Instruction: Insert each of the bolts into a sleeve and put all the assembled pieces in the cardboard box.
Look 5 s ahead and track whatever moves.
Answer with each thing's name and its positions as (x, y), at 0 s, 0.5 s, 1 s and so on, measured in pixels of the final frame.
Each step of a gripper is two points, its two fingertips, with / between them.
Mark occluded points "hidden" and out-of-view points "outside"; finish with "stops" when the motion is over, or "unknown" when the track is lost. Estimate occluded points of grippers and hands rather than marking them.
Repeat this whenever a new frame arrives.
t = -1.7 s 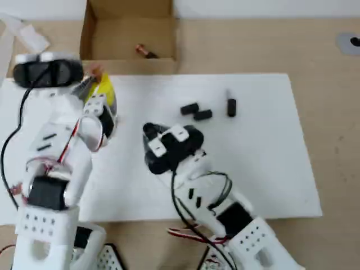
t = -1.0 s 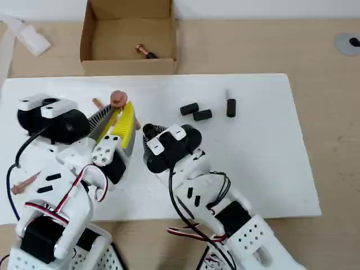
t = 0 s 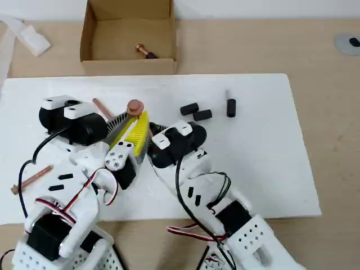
copper bolt: (143, 120) (144, 120) (145, 119) (145, 117) (141, 113) (141, 114) (139, 115) (145, 118) (149, 120) (156, 127) (161, 98)
left gripper: (132, 113)/(146, 111) (133, 111)/(147, 110) (134, 110)/(148, 109) (134, 108)/(148, 106) (128, 102)/(142, 100) (127, 104)/(142, 102) (126, 106)/(140, 103) (132, 109)/(146, 107) (138, 110)/(155, 112) (124, 113)/(141, 115) (71, 108)/(77, 106)
right gripper: (148, 134)/(159, 125) (148, 135)/(159, 126) (148, 135)/(159, 126) (148, 135)/(159, 126) (147, 134)/(158, 125) (147, 134)/(158, 125) (146, 134)/(157, 125) (148, 134)/(159, 125) (148, 135)/(160, 126) (150, 129)/(161, 120) (155, 91)/(166, 85)

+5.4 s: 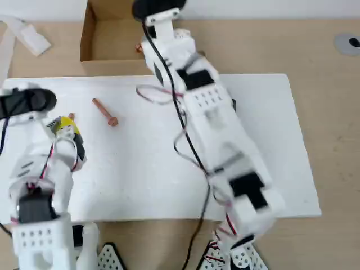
copper bolt: hidden hidden hidden (31, 180) (31, 180) (31, 180) (31, 180) (31, 182) (28, 176) (23, 153) (23, 144)
left gripper: (60, 117)/(66, 117) (54, 125)/(62, 124) (43, 136)/(53, 134) (25, 159)/(36, 158) (15, 172)/(27, 175) (20, 174)/(31, 185) (25, 173)/(36, 194) (23, 177)/(30, 192) (17, 174)/(22, 180) (13, 150)/(21, 150) (15, 138)/(25, 135)
right gripper: (157, 51)/(169, 46) (158, 52)/(169, 48) (158, 55)/(169, 51) (160, 54)/(172, 50) (161, 54)/(172, 51) (161, 54)/(172, 51) (161, 54)/(173, 51) (161, 54)/(173, 51) (163, 56)/(177, 52) (169, 62)/(187, 57) (187, 89)/(199, 75)

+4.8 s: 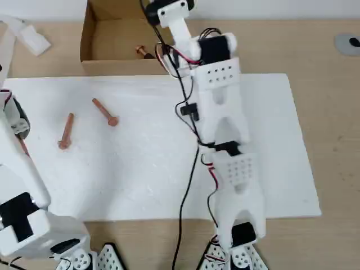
copper bolt: (20, 140) (29, 150) (26, 143) (28, 153) (31, 156) (32, 157) (33, 158) (27, 153) (23, 145) (49, 124) (84, 109)
black sleeve: (190, 109) (190, 109) (190, 109) (190, 109) (190, 109) (190, 109) (189, 109) (183, 100) stops
left gripper: (11, 136)/(20, 132) (21, 142)/(32, 139) (17, 132)/(30, 127) (17, 142)/(30, 136) (20, 144)/(33, 138) (21, 146)/(35, 140) (22, 147)/(35, 141) (16, 141)/(29, 134) (10, 133)/(23, 126) (34, 112)/(48, 105) (67, 96)/(82, 90)
right gripper: (173, 66)/(192, 59) (208, 123)/(209, 98) (203, 124)/(202, 105) (205, 125)/(202, 107) (205, 126)/(202, 109) (205, 127)/(202, 114) (204, 126)/(200, 115) (202, 104)/(207, 96) (207, 94)/(219, 87) (215, 109)/(227, 103) (207, 121)/(220, 116)

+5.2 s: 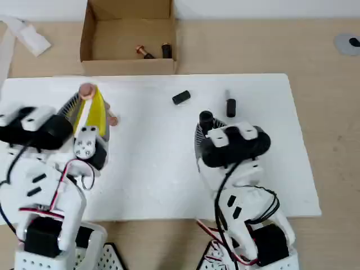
copper bolt: (98, 105) (130, 74) (140, 99) (144, 107) (146, 111) (149, 115) (143, 121) (144, 117) (149, 121) (150, 122) (151, 124)
black sleeve: (206, 121) (164, 134) (158, 139) stops
left gripper: (80, 93)/(96, 86) (112, 65)/(129, 57) (123, 89)/(140, 85) (128, 96)/(144, 93) (131, 99)/(148, 97) (135, 102)/(151, 101) (129, 108)/(146, 107) (129, 104)/(146, 102) (134, 107)/(151, 106) (136, 108)/(152, 108) (137, 109)/(153, 109)
right gripper: (200, 124)/(213, 119) (157, 138)/(170, 129) (151, 142)/(164, 134) stops

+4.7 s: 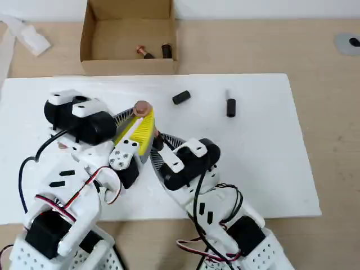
copper bolt: (150, 123) (151, 124) (154, 133) (156, 141) hidden hidden hidden hidden hidden (153, 50) (153, 50)
black sleeve: (158, 141) (158, 141) (159, 145) (161, 150) hidden hidden hidden hidden hidden (155, 55) (155, 55)
left gripper: (136, 108)/(152, 108) (137, 109)/(154, 110) (139, 111)/(158, 113) (140, 114)/(163, 116) (97, 106)/(109, 108) (70, 105)/(77, 106) (70, 111)/(77, 112) (68, 118)/(77, 118) (62, 128)/(74, 123) (55, 139)/(70, 129) (55, 136)/(68, 133)
right gripper: (152, 145)/(164, 135) (152, 145)/(164, 135) (153, 148)/(164, 137) (154, 151)/(165, 139) (160, 110)/(171, 101) (160, 72)/(172, 66) (154, 56)/(165, 51) (153, 60)/(163, 55) (152, 59)/(162, 54) stops

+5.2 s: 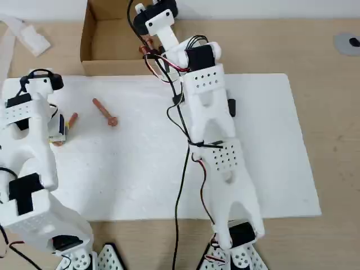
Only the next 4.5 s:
copper bolt: (65, 130) (66, 131) (76, 131) (75, 132) (74, 132) (74, 132) (74, 132) (75, 133) (72, 135) (61, 130)
left gripper: (56, 133)/(67, 134) (58, 132)/(68, 134) (61, 138)/(67, 130) (57, 136)/(65, 129) (52, 131)/(64, 120) (55, 136)/(64, 120) (61, 144)/(62, 124) (62, 145)/(68, 125) (63, 143)/(70, 130) (53, 127)/(58, 121)
right gripper: (150, 57)/(161, 52) (150, 57)/(161, 52) (150, 57)/(161, 52) (150, 57)/(161, 52) (150, 57)/(161, 52) (150, 57)/(161, 52) (150, 57)/(161, 52) (150, 57)/(161, 52) (151, 58)/(164, 52) (165, 60)/(181, 54)

